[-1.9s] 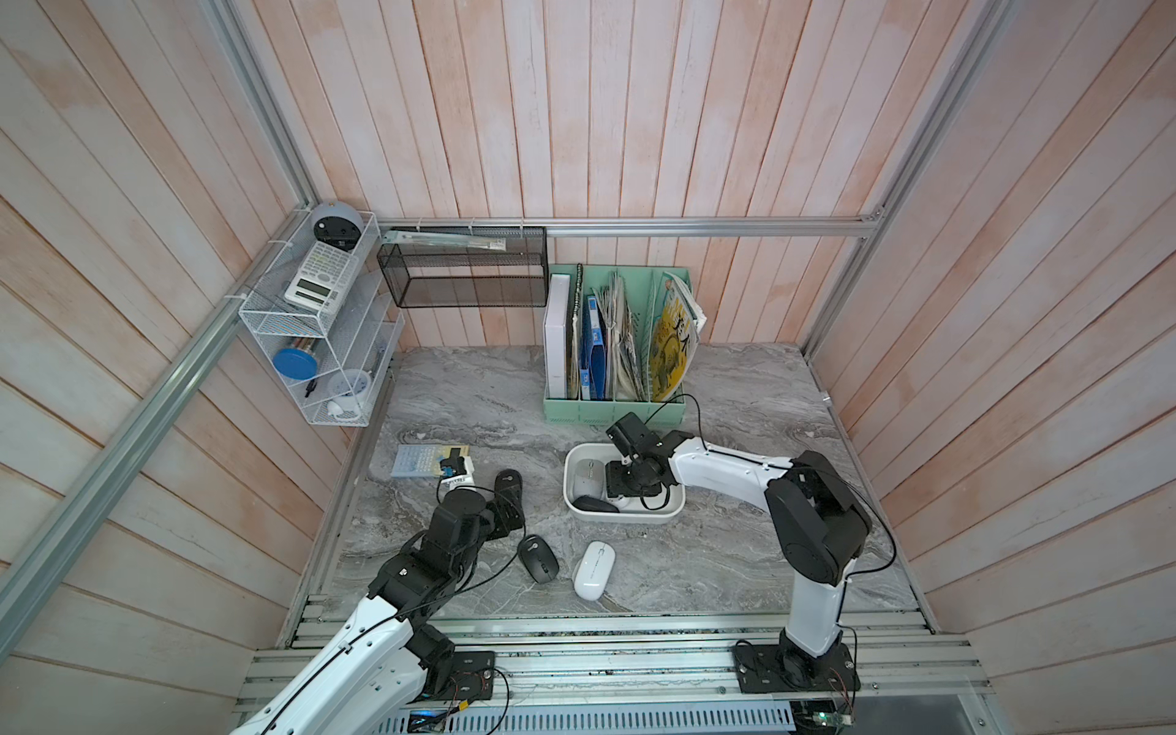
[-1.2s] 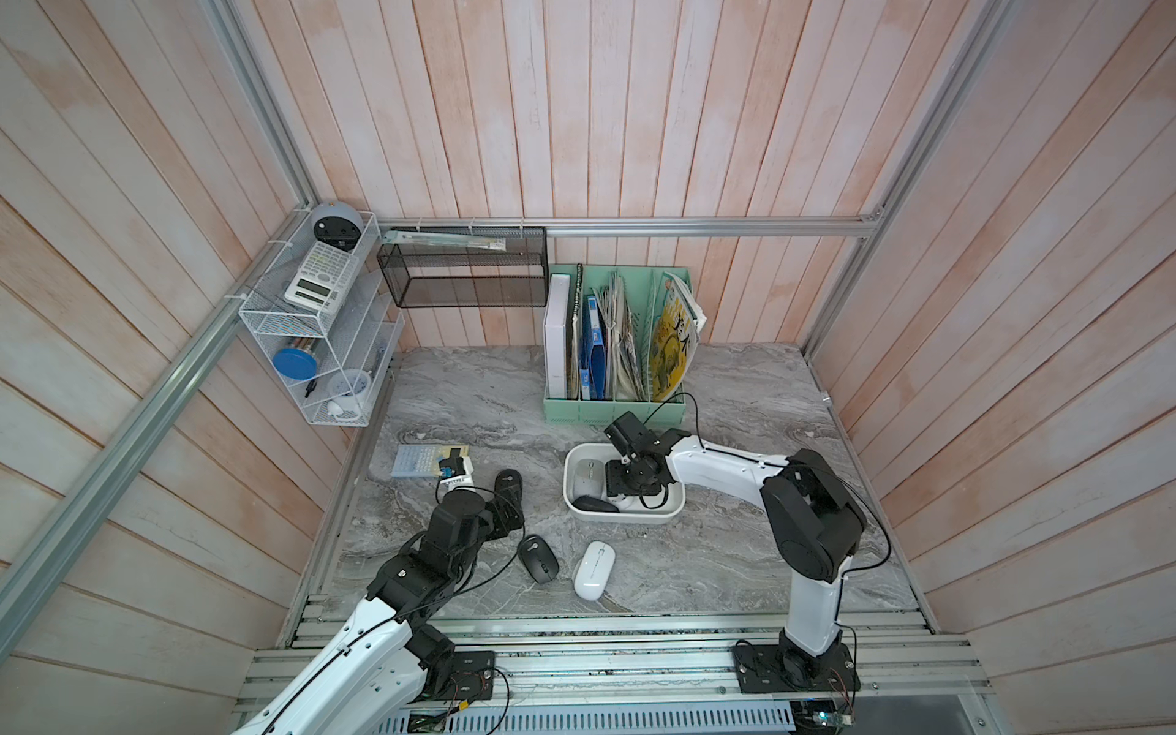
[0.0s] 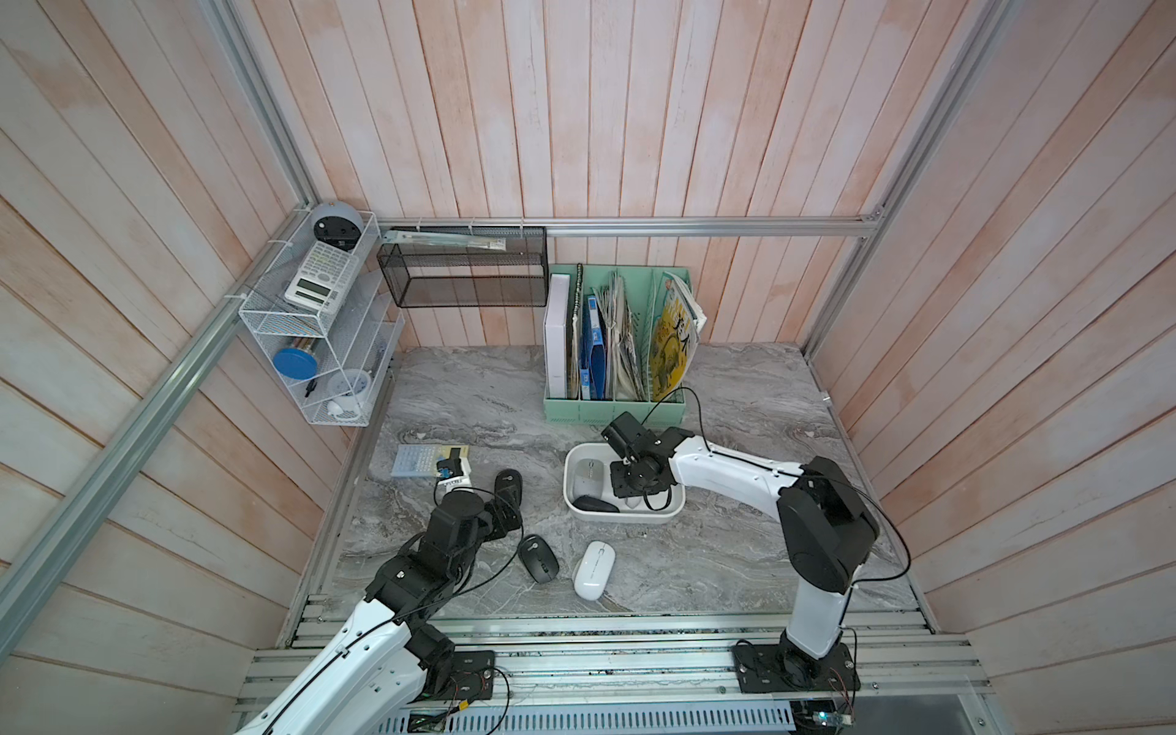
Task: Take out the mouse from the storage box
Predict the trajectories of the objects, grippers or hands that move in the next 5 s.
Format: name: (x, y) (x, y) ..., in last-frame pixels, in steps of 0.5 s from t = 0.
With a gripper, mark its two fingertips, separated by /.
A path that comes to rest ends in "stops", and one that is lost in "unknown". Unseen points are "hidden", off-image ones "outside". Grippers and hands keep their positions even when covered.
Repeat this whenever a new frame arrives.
white mouse: (634, 491) hidden hidden hidden hidden (647, 575) stops
robot's left gripper: (469, 501)/(515, 490) (464, 502)/(510, 489) (459, 503)/(506, 490) (457, 503)/(504, 489) (457, 503)/(503, 489) (457, 503)/(504, 490) (459, 505)/(506, 492) (481, 505)/(529, 494) (535, 490)/(584, 492) (563, 478)/(603, 484) (570, 474)/(607, 482)
robot's right gripper: (619, 487)/(635, 485) (629, 505)/(645, 499) (653, 558)/(669, 551) (659, 570)/(675, 562) (659, 567)/(679, 559) (646, 568)/(672, 556) (633, 567)/(666, 553) (663, 534)/(701, 528) (699, 517)/(739, 517) stops

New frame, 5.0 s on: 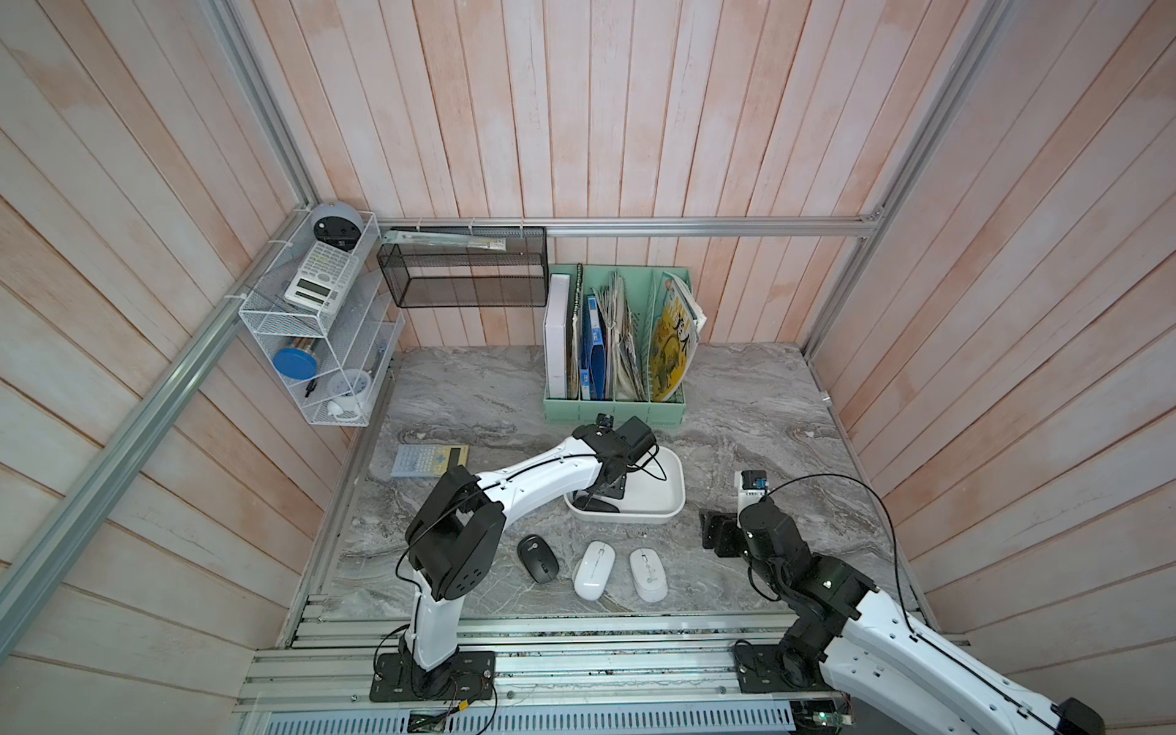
robot's left gripper: (570, 474)/(607, 482) (572, 475)/(604, 483) (570, 479)/(604, 485) (579, 482)/(610, 488) (573, 477)/(606, 481) (593, 477)/(622, 481) (601, 468)/(630, 473) (602, 460)/(632, 464) (617, 477)/(650, 485) (655, 534)/(690, 547) (688, 545)/(722, 559)
robot's right gripper: (700, 511)/(739, 511) (699, 510)/(737, 510) (699, 511)/(737, 510) (699, 511)/(737, 510) (698, 510)/(736, 510) (698, 511)/(736, 510) (698, 511)/(736, 510) (698, 510)/(737, 509) (724, 509)/(765, 515) (769, 514)/(810, 534) (792, 520)/(828, 546)

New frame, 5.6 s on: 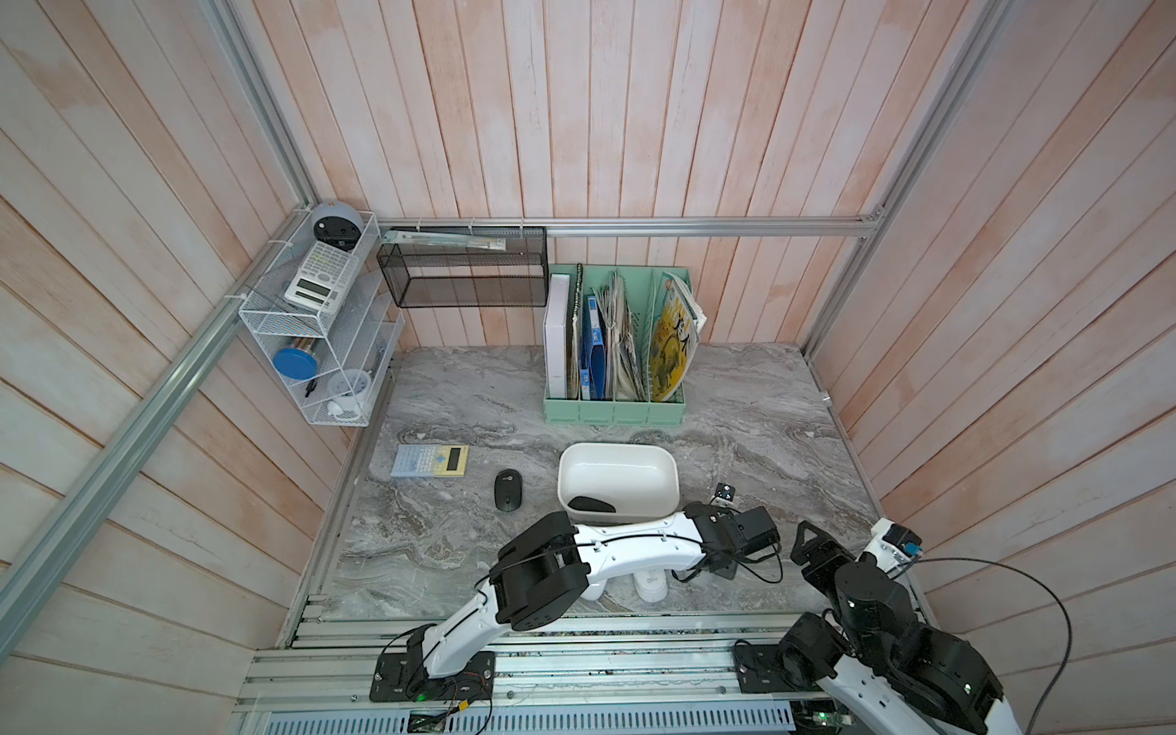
robot's left gripper: (690, 543)/(723, 556) (689, 539)/(727, 554) (684, 521)/(731, 538) (538, 490)/(588, 485) (470, 512)/(516, 494) stops
robot's right gripper: (802, 523)/(835, 550) (802, 523)/(835, 549) (803, 522)/(837, 548) (719, 499)/(759, 509) (616, 503)/(651, 487) (586, 505)/(615, 483) (578, 503)/(605, 480) (581, 509)/(606, 486) (586, 511)/(609, 491) (591, 499)/(603, 489) (597, 485)/(610, 476)

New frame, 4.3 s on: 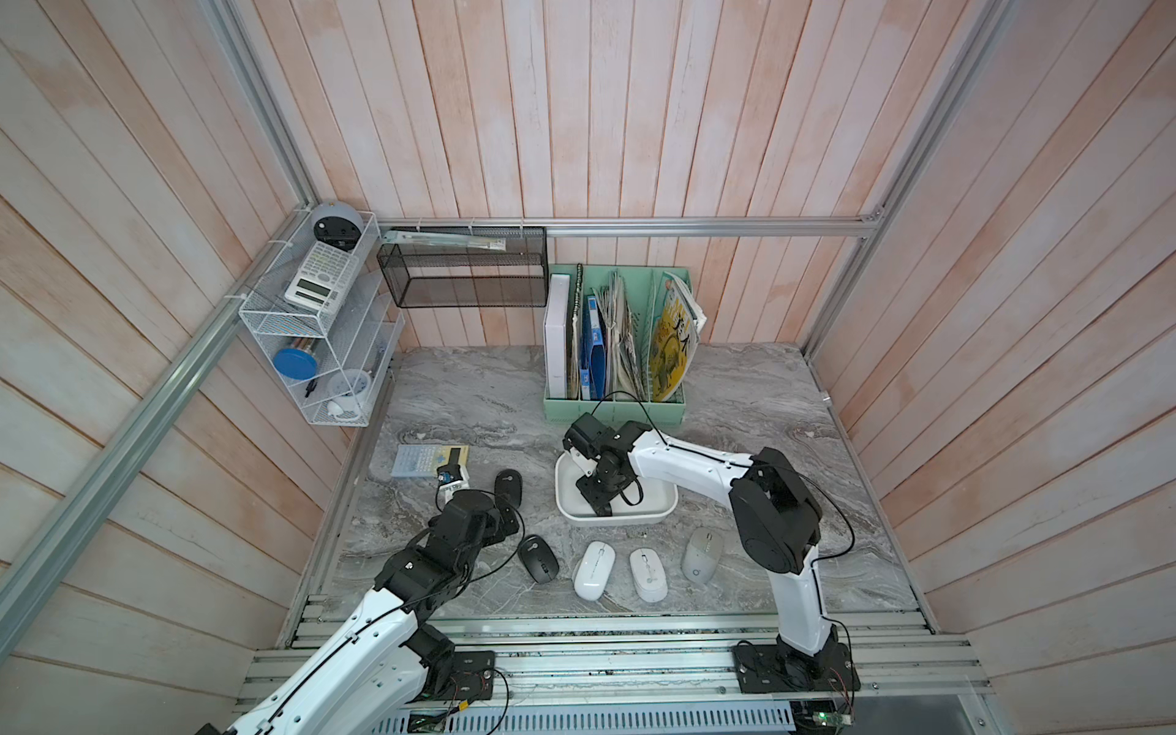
black mouse: (594, 496) (600, 491) (614, 476) hidden hidden (723, 487) (719, 491) stops
robot's left gripper: (462, 514)/(509, 499) (462, 514)/(509, 499) (462, 514)/(509, 499) (462, 513)/(508, 498) (461, 512)/(508, 497) (461, 512)/(507, 497) (461, 512)/(507, 497) (461, 512)/(507, 497) (460, 512)/(506, 496) (448, 519)/(492, 499) (436, 475)/(482, 453)
robot's right gripper: (588, 502)/(603, 490) (595, 494)/(607, 485) (608, 471)/(622, 462) (693, 458)/(710, 454) (722, 470)/(739, 469) (722, 483)/(738, 482) (715, 487)/(738, 485) (706, 487)/(735, 485) (701, 463)/(738, 463) (731, 470)/(777, 475) (735, 471)/(786, 479)

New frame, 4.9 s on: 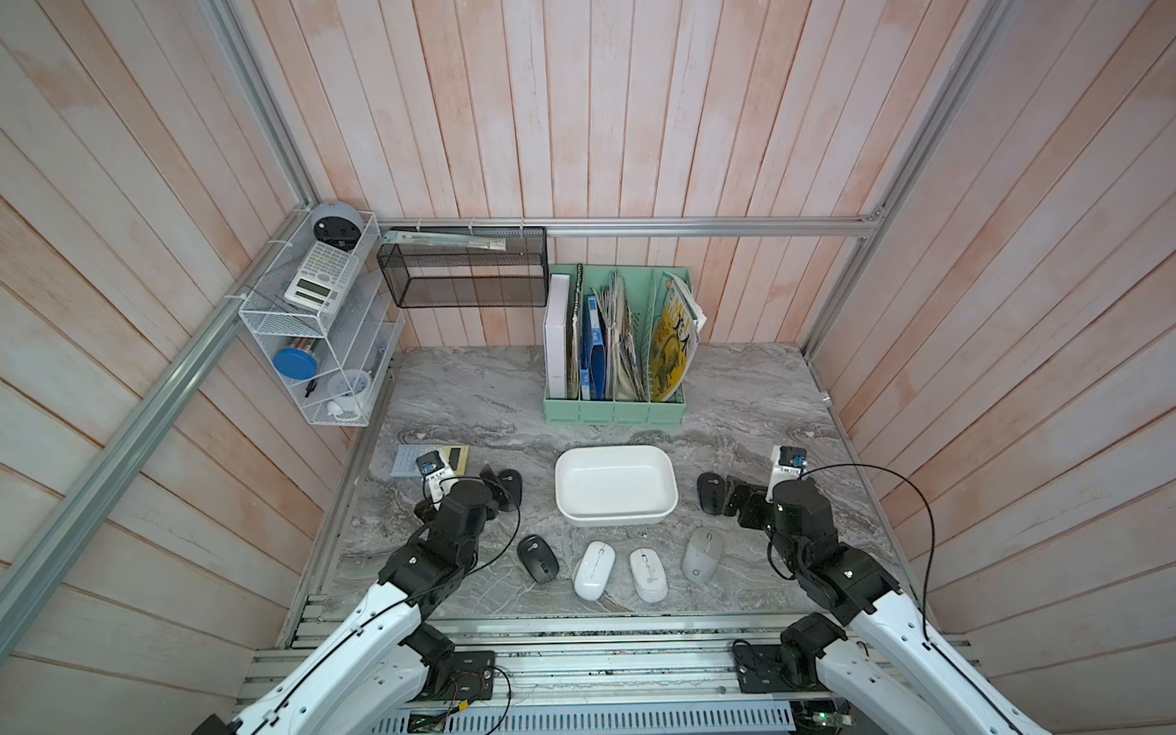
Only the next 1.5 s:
robot's left gripper: (442, 490)/(488, 468) (406, 472)/(451, 451) (411, 471)/(456, 456) (409, 453)/(453, 437)
robot's right gripper: (728, 478)/(777, 485) (761, 461)/(813, 473) (749, 464)/(798, 471) (748, 440)/(794, 447)

